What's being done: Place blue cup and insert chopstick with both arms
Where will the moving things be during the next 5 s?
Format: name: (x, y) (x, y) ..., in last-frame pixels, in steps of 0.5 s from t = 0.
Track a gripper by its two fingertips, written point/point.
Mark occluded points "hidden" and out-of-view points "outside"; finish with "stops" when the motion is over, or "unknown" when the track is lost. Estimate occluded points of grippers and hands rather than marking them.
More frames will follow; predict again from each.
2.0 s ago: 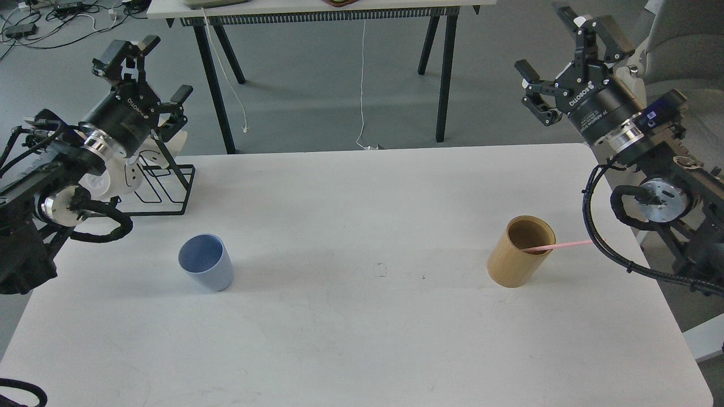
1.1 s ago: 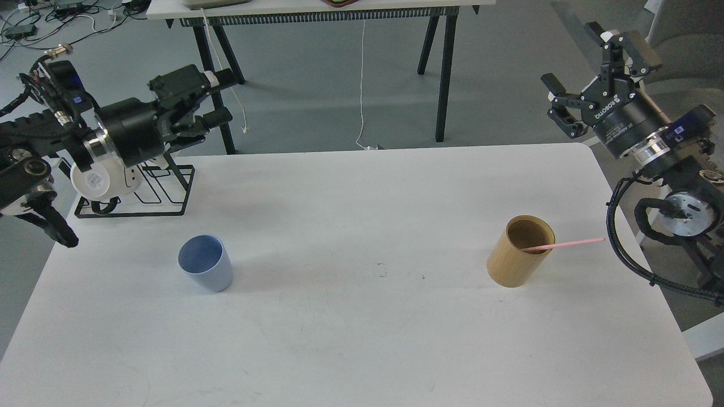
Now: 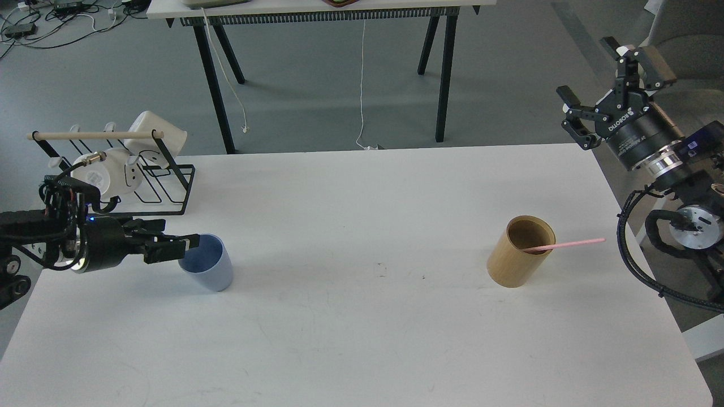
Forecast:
blue cup: (207, 262) (207, 262) (205, 263) (273, 227) (360, 234) (370, 245) (373, 245) (374, 245) (373, 252) (375, 251) (382, 249)
robot's left gripper: (194, 235)/(161, 221) (194, 249)/(176, 242) (185, 248)/(184, 247) (267, 210)/(266, 209) (345, 216)/(344, 215) (362, 235)/(361, 234) (357, 223)/(356, 222) (368, 227)/(365, 223) (367, 231)/(364, 228) (366, 238)/(358, 230) (384, 210)/(360, 199)
robot's right gripper: (604, 41)/(562, 86) (606, 45)/(564, 90) (612, 45)/(569, 90) (719, 9)/(664, 54) outside outside outside outside outside outside outside

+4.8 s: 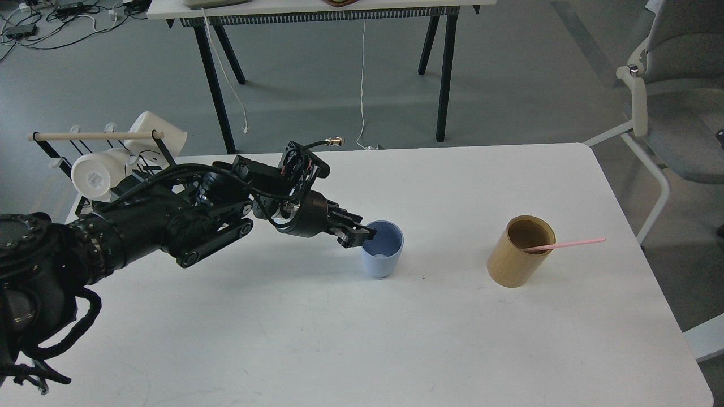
pink chopstick: (552, 246) (552, 246) (552, 246) (552, 246) (552, 246) (552, 246) (552, 246) (551, 245) (550, 240) (557, 230) (566, 208)
robot's left gripper: (373, 232)/(355, 216) (364, 113)/(348, 135) (280, 58)/(286, 96) (283, 72)/(287, 110) (281, 81)/(286, 119) (279, 86)/(284, 123) (285, 93)/(290, 130) (288, 95)/(292, 131) (288, 101)/(293, 137) (294, 108)/(298, 144) (296, 108)/(300, 144)
robot's right gripper: outside (715, 36)/(673, 84) (627, 80)/(645, 90) (605, 226)/(630, 224) (593, 236)/(610, 237) (582, 235)/(594, 235) (583, 234)/(591, 234) (585, 230)/(589, 230) (572, 225)/(574, 225) (578, 211)/(578, 211) (611, 188)/(611, 188)

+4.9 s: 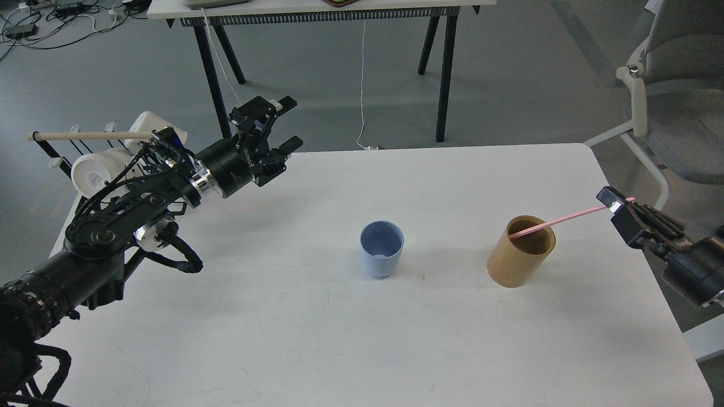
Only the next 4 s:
pink chopstick: (570, 218) (549, 162) (524, 115) (453, 189) (430, 203) (415, 220) (407, 235) (406, 242) (406, 242)
robot's left gripper: (296, 108)/(300, 144) (296, 109)/(300, 145) (294, 110)/(298, 146) (290, 114)/(294, 149) (284, 120)/(289, 155) (284, 119)/(289, 155) (284, 118)/(288, 154) (254, 96)/(264, 134) (230, 87)/(243, 125)
robot's right gripper: (604, 193)/(605, 193) (635, 151)/(636, 151) (580, 79)/(580, 79) (475, 165)/(475, 165) (447, 177)/(448, 176) (426, 192)/(441, 175) (420, 154)/(446, 135) (564, 10)/(549, 53) (548, 39)/(517, 88)

